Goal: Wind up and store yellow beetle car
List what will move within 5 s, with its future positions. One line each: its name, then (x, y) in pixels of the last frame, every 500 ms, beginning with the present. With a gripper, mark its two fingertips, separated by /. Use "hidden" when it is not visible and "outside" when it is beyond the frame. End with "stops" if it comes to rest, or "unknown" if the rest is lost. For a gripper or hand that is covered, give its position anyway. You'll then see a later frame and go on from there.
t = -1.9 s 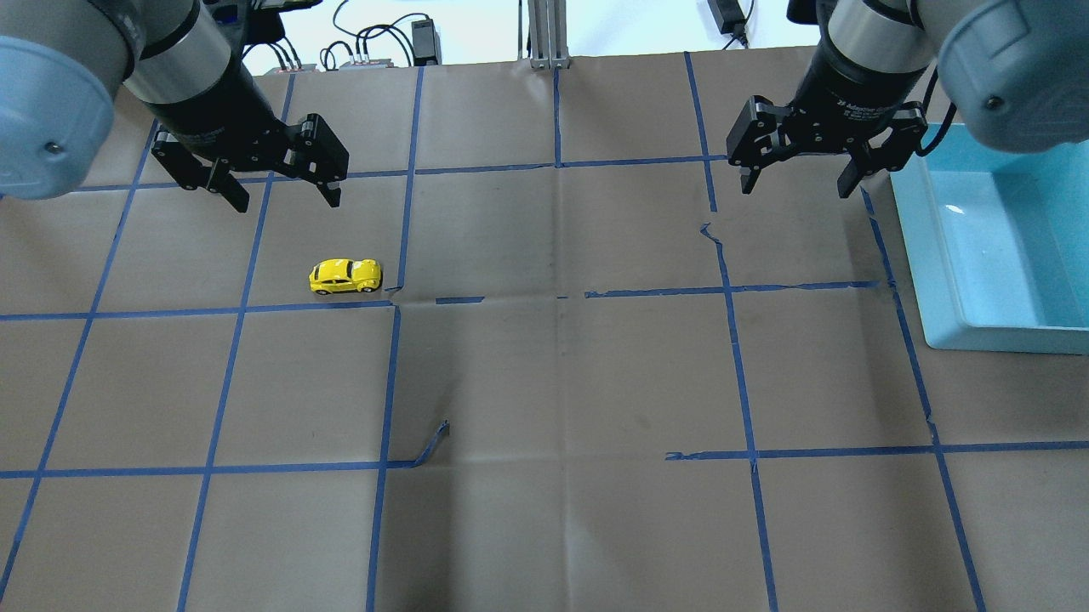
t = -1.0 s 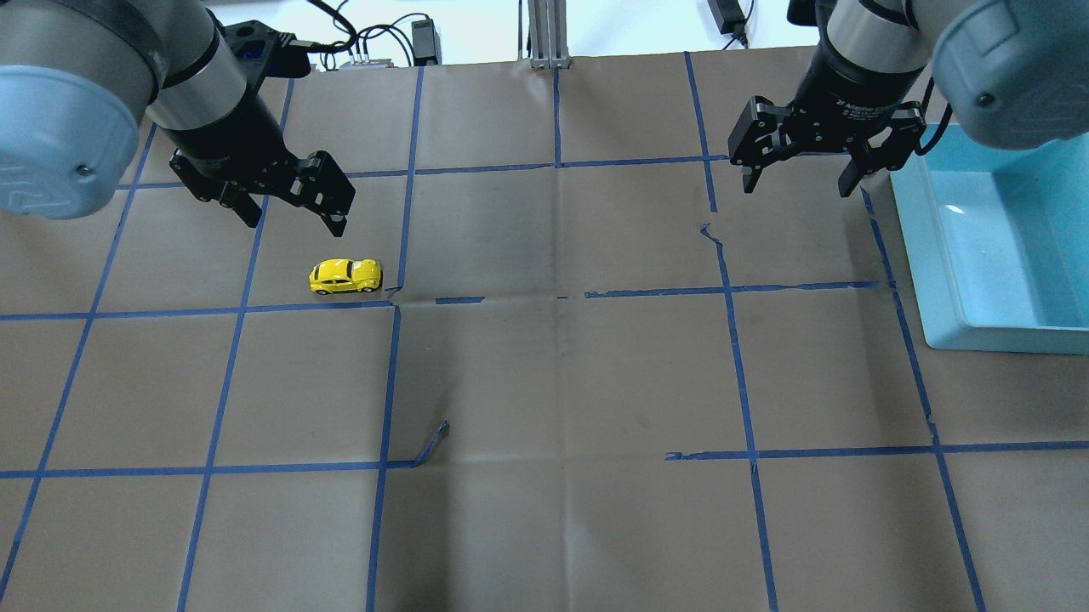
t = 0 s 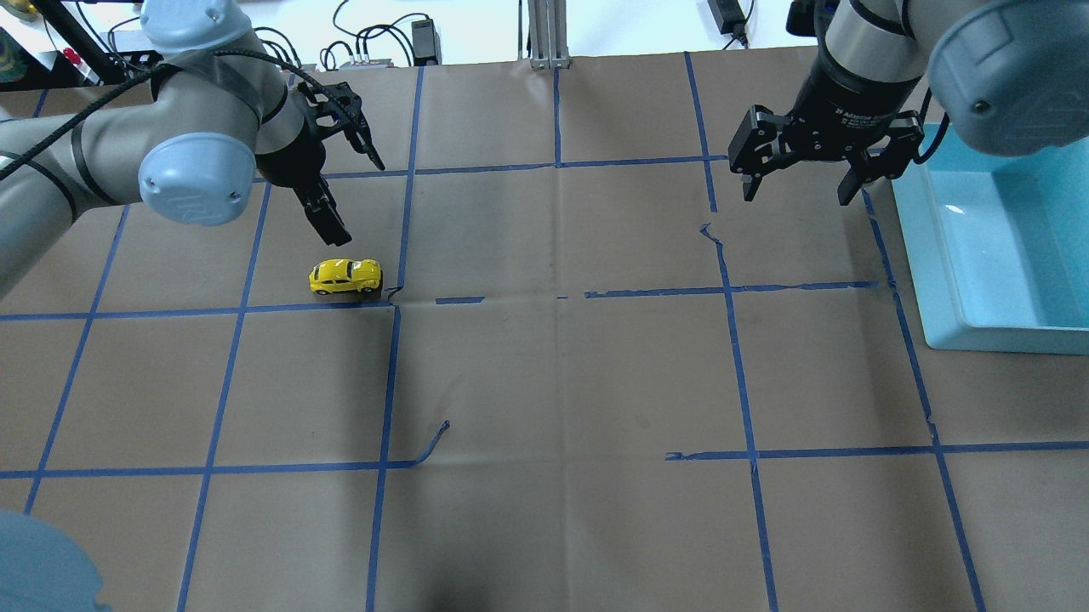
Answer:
yellow beetle toy car: (345, 275) (345, 275) (345, 275) (345, 275) (349, 272) (365, 263) (387, 257) (390, 257) (384, 260) (377, 263) (371, 264)
robot's left gripper: (322, 192)/(343, 241) (314, 231)/(312, 283) (330, 248)/(327, 297) (336, 254)/(336, 296) (338, 260)/(338, 284) (367, 237)/(366, 261) (387, 236)/(383, 260) (384, 242)/(381, 266) (378, 247)/(376, 270) (370, 249)/(369, 272) (365, 250)/(363, 272)

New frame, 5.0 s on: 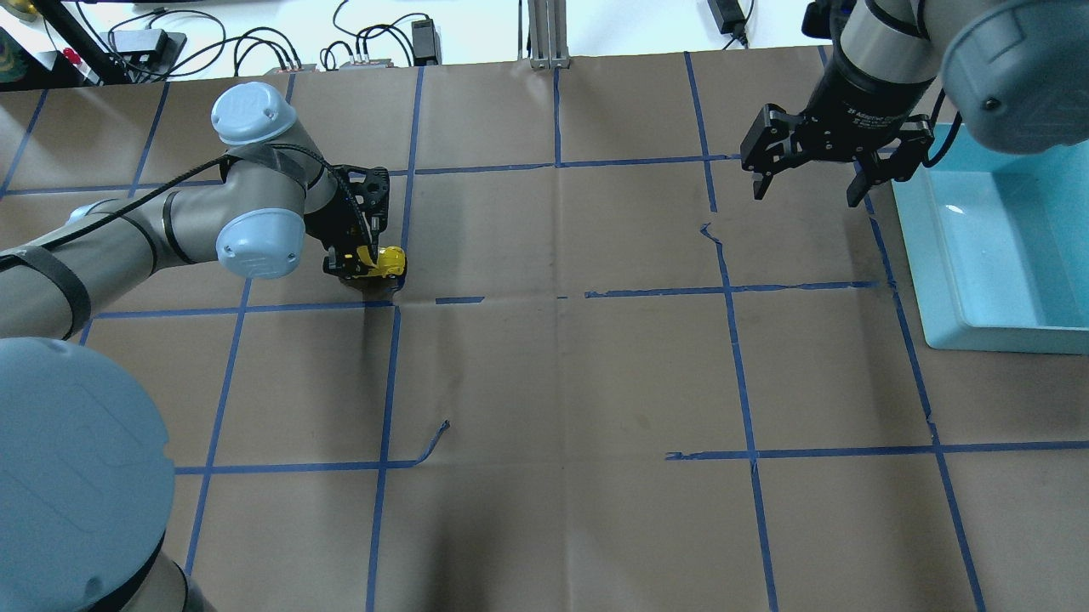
yellow beetle toy car: (371, 264) (368, 262) (361, 262) (350, 262) (349, 260) (330, 260) (318, 261) (304, 262) (291, 262) (278, 264) (273, 264)
robot's left gripper: (364, 250)/(363, 272) (362, 249)/(361, 272) (353, 248)/(351, 271) (343, 248)/(342, 270) (340, 245)/(338, 268) (323, 246)/(321, 269) (312, 248)/(309, 271) (296, 249)/(293, 272) (283, 249)/(281, 272) (270, 250)/(267, 273) (262, 251)/(259, 274)
robot's right gripper: (761, 194)/(847, 201) (761, 189)/(846, 197) (760, 189)/(845, 196) (758, 190)/(844, 198) (757, 186)/(842, 194) (754, 184)/(839, 191) (753, 185)/(836, 193) (746, 184)/(829, 192) stops

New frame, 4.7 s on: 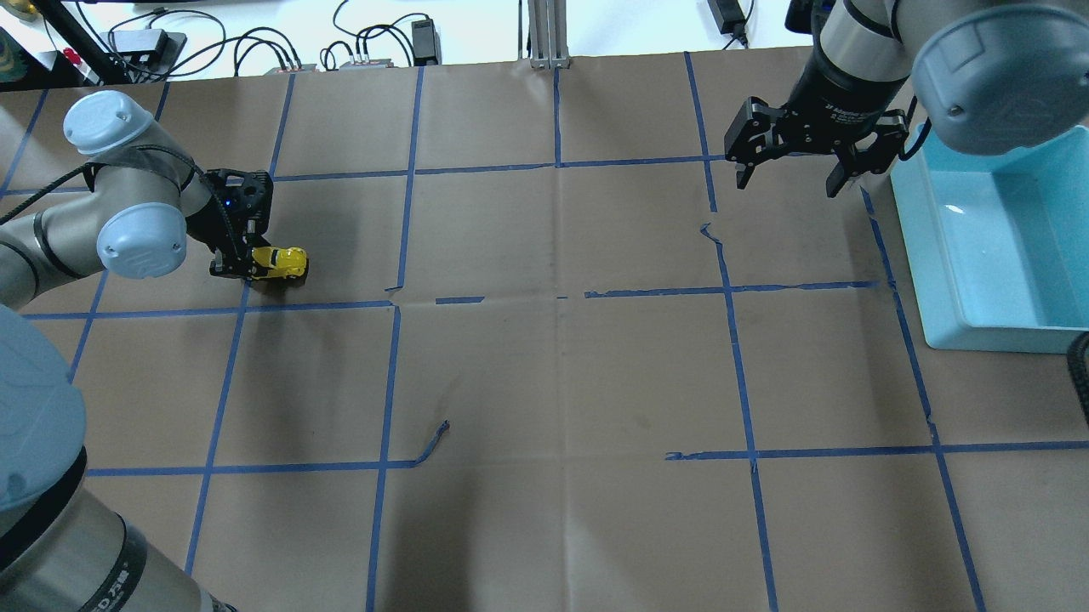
yellow beetle toy car: (272, 264) (274, 265) (376, 253) (618, 217) (852, 176) stops
robot's left gripper: (265, 250)/(262, 273) (263, 250)/(259, 278) (267, 216)/(266, 267) (277, 172)/(311, 219) (256, 171)/(328, 182) (255, 193)/(332, 187) (248, 193)/(327, 188) stops
robot's right gripper: (744, 182)/(826, 190) (740, 183)/(822, 192) (738, 181)/(818, 190) (737, 181)/(817, 190) (737, 184)/(817, 192) (737, 184)/(817, 192) (743, 188)/(817, 184) (792, 180)/(838, 149) (835, 192)/(848, 142) (854, 193)/(844, 141) (874, 188)/(858, 138)

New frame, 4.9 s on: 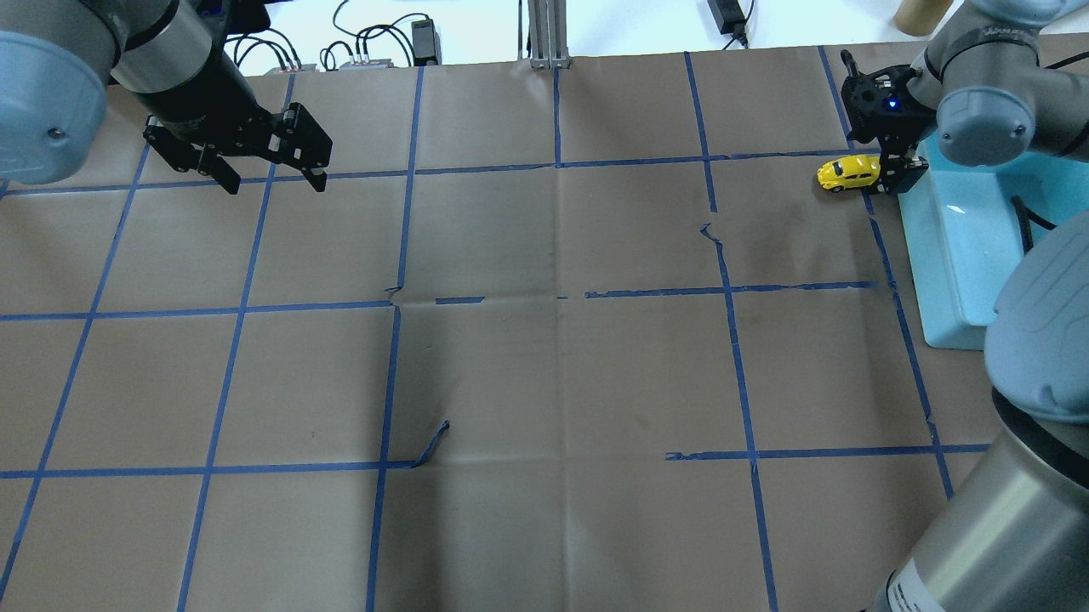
yellow beetle toy car: (854, 173) (854, 173) (854, 173) (856, 164) (866, 131) (907, 115) (990, 130) (1048, 162) (1048, 214) (1030, 252) (1019, 265)
robot's right gripper: (872, 188)/(856, 138) (873, 188)/(856, 139) (868, 191)/(853, 145) (864, 173)/(858, 150) (860, 125)/(857, 101) (895, 116)/(912, 97) (987, 124)/(1019, 114) (1039, 154)/(1075, 151) (1038, 204)/(1074, 204) (1023, 245)/(1057, 245) (1005, 256)/(1037, 256)

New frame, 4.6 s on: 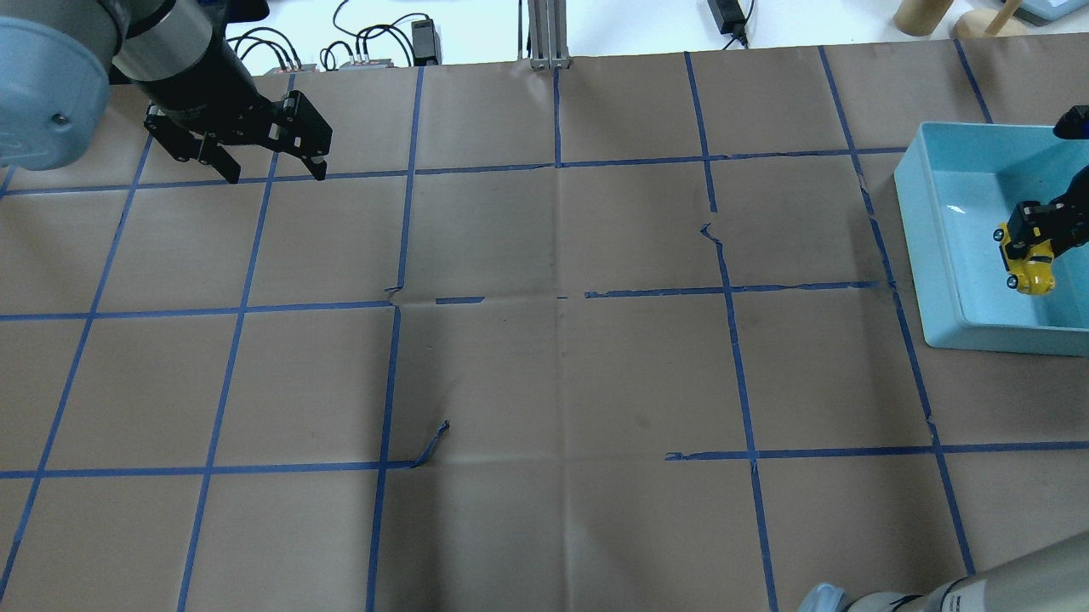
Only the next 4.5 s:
yellow beetle toy car: (1026, 258) (1018, 266) (1009, 274) stops
robot's right gripper: (1018, 249)/(1052, 249) (1004, 257)/(1037, 257) (1002, 259)/(1039, 258) (1007, 239)/(1078, 236) (967, 186)/(1047, 191) (880, 148)/(970, 154) (809, 168)/(900, 169) (755, 172)/(842, 168) stops

